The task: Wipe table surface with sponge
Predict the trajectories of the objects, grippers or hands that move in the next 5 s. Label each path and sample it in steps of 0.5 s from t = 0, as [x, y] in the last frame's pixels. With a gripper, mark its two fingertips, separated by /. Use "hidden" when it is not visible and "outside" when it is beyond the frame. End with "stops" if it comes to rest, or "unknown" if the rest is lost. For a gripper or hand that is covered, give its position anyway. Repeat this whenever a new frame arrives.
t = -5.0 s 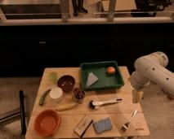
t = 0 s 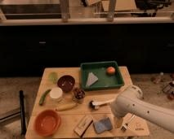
robot's right gripper: [116, 124]/[109, 103] [113, 125]/[105, 105] [111, 125]/[103, 105] [108, 121]/[104, 111] [108, 121]/[105, 112] [110, 127]/[102, 107] [108, 130]/[100, 109] [106, 132]/[98, 111] [106, 132]/[98, 112] [104, 127]/[100, 115] [103, 121]/[102, 118]

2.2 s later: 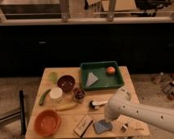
blue sponge: [103, 125] [103, 125] [103, 125] [102, 124] [102, 124] [102, 123] [102, 123] [103, 122] [103, 122] [104, 121] [106, 119]
robot's right gripper: [109, 124]/[103, 110] [109, 128]/[101, 108] [107, 132]/[99, 111] [106, 132]/[98, 112] [106, 131]/[99, 112] [103, 124]/[101, 117] [103, 121]/[102, 118] [104, 121]/[101, 115] [103, 118]/[103, 117] [104, 118]/[104, 117] [107, 116]/[107, 115]

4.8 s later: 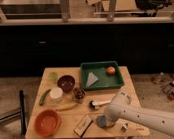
blue sponge: [105, 121] [106, 115] [102, 118] [107, 121] [110, 117] [107, 113] [104, 117] [108, 120] [111, 117] [112, 116] [112, 118]
robot's right gripper: [106, 118]/[105, 116] [106, 112]/[106, 111] [102, 114]/[101, 113] [107, 117]/[106, 116] [111, 114]/[110, 112] [107, 110]/[107, 109] [104, 114]/[104, 113] [108, 117]/[108, 116] [113, 114]/[112, 113] [109, 111]/[109, 110] [105, 114]/[104, 113]

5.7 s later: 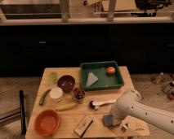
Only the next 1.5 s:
blue sponge: [112, 120] [110, 116] [107, 116] [103, 121]
robot's right gripper: [112, 117]/[112, 116] [112, 112]/[112, 111] [106, 111]/[105, 110] [104, 117]/[103, 116]

